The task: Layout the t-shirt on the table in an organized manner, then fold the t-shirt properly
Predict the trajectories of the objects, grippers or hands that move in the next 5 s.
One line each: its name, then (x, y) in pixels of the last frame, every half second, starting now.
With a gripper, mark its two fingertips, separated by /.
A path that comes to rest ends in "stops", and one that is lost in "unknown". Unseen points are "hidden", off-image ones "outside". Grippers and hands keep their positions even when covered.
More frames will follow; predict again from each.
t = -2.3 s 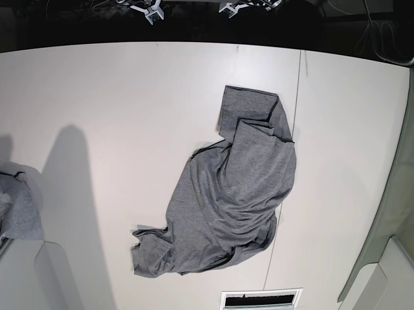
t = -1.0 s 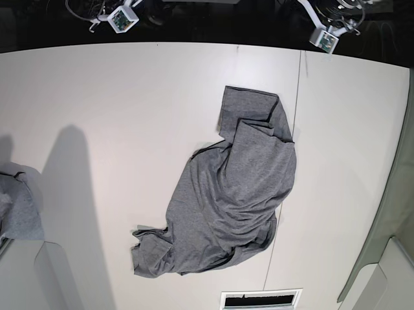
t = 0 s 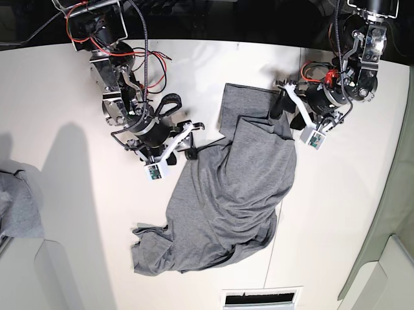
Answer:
grey t-shirt: (226, 192) (226, 191) (199, 172) (164, 160) (158, 144) (159, 140) (165, 139) (157, 167) (165, 147) (177, 139) (192, 147)
robot's left gripper: (286, 131)/(266, 121) (264, 125)/(262, 124) (290, 141)/(289, 140) (277, 123)/(276, 121) (278, 114)/(274, 109) (281, 110)/(276, 105) (298, 129)/(296, 128) (333, 163)/(331, 162) (311, 115)/(310, 114) (306, 112)/(305, 111) (306, 113)/(305, 111)
robot's right gripper: (198, 162)/(180, 166) (208, 163)/(207, 163) (144, 195)/(142, 195) (60, 195)/(59, 195) (49, 174)/(25, 167) (74, 129)/(56, 121) (50, 150)/(50, 149) (4, 188)/(4, 187) (49, 115)/(44, 113) (55, 158)/(41, 153) (109, 178)/(94, 171)

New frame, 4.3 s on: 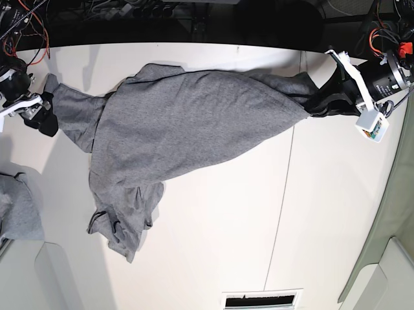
grey t-shirt: (171, 136) (186, 144) (201, 152) (204, 157) (190, 158) (177, 157) (170, 149) (166, 144) (175, 154) (199, 154) (243, 143)
robot's left gripper: (306, 112)/(305, 111) (306, 113)/(305, 112) (306, 112)/(305, 111) (360, 206)/(359, 206) (379, 214)/(378, 213) (283, 92)/(282, 91) (272, 87)/(271, 85) (273, 88)/(272, 86) (245, 67)/(244, 65) (133, 47)/(132, 45) (132, 53)/(130, 48)
robot's right gripper: (53, 134)/(40, 127) (86, 177)/(70, 170) (114, 187)/(114, 186) (146, 302)/(145, 302) outside (50, 158)/(50, 158) (49, 137)/(49, 136) (46, 139)/(45, 139) (59, 237)/(58, 237) (281, 285)/(279, 286) (338, 182)/(322, 209)

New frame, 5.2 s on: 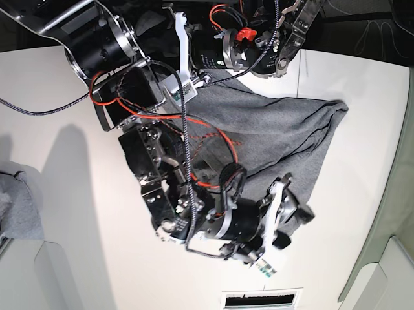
grey t-shirt: (252, 145) (247, 141) (240, 135) (238, 133) (239, 132) (240, 132) (241, 132) (239, 138) (225, 165) (197, 185) (187, 189)
robot's left gripper: (134, 60)/(124, 41) (143, 77)/(132, 57) (192, 77)/(182, 52) (239, 169)/(222, 149) (214, 175)/(206, 152) (208, 175)/(210, 153) (224, 167)/(229, 145) (224, 155)/(224, 153) (241, 199)/(242, 198) outside (269, 282)/(268, 281)
robot's right gripper: (312, 223)/(291, 244) (194, 203)/(173, 208) (158, 139)/(142, 142) (139, 92)/(124, 96) (152, 80)/(137, 84) (154, 80)/(140, 84) (154, 80)/(139, 84) (152, 80)/(143, 83) (155, 93)/(155, 93) (95, 200)/(94, 200) (86, 201)/(85, 202)

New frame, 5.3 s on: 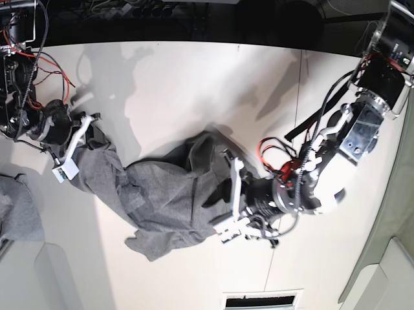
grey t-shirt: (182, 191) (184, 189) (190, 192) (196, 187) (199, 145) (195, 133) (192, 133) (194, 132) (196, 132) (191, 138) (185, 146)
robot's left gripper: (208, 218)/(198, 200) (177, 167)/(169, 152) (181, 152)/(181, 150) (201, 143)/(201, 141) (203, 61)/(203, 56) (210, 117)/(205, 89) (245, 171)/(234, 152) (229, 183)/(219, 163) (223, 179)/(217, 158) (217, 155)/(217, 154) (224, 183)/(223, 182)
robot's right gripper: (104, 147)/(103, 147) (125, 114)/(124, 115) (125, 118)/(124, 118) (96, 159)/(95, 159) (69, 195)/(54, 198) (105, 168)/(89, 171) (150, 131)/(133, 131) (157, 129)/(145, 129) (157, 128)/(146, 128) (157, 128)/(145, 128) (151, 129)/(150, 129)

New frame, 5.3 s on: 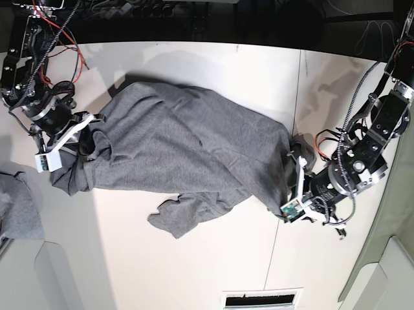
grey t-shirt: (181, 152) (166, 149) (163, 132) (164, 121) (164, 117) (164, 117) (165, 117) (167, 115) (165, 114) (167, 115) (173, 119)
robot's left gripper: (272, 212)/(272, 211) (273, 121)/(272, 120) (284, 66)/(284, 65) (294, 72)/(284, 53) (299, 122)/(286, 107) (290, 112)/(278, 99) (270, 94)/(270, 93) (319, 142)/(319, 141) (293, 144)/(280, 133) (270, 134)/(260, 124) (303, 168)/(302, 167)
robot's right gripper: (99, 155)/(97, 155) (47, 125)/(46, 125) (28, 102)/(27, 102) (35, 130)/(23, 127) (114, 179)/(98, 180) (144, 158)/(129, 160) (142, 155)/(127, 157) (117, 135)/(117, 135) stops

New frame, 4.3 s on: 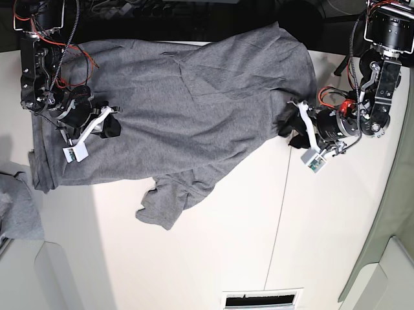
grey t-shirt: (164, 113) (171, 117) (177, 122) (176, 121) (177, 121) (177, 121) (176, 130) (175, 134) stops
robot's left gripper: (284, 144)/(272, 132) (268, 130)/(267, 129) (312, 166)/(310, 165) (293, 161)/(286, 155) (266, 101)/(252, 85) (259, 77)/(257, 75) (259, 74)/(257, 72) (267, 93)/(257, 80) (290, 117)/(275, 102) (279, 107)/(276, 104) (264, 74)/(263, 73)
robot's right gripper: (119, 133)/(114, 134) (119, 134)/(114, 134) (119, 133)/(114, 134) (120, 170)/(104, 172) (147, 210)/(130, 207) (154, 202)/(153, 201) (160, 272)/(136, 270) (168, 193)/(145, 193) (159, 144)/(135, 148) (159, 147)/(135, 150) (150, 156)/(125, 158)

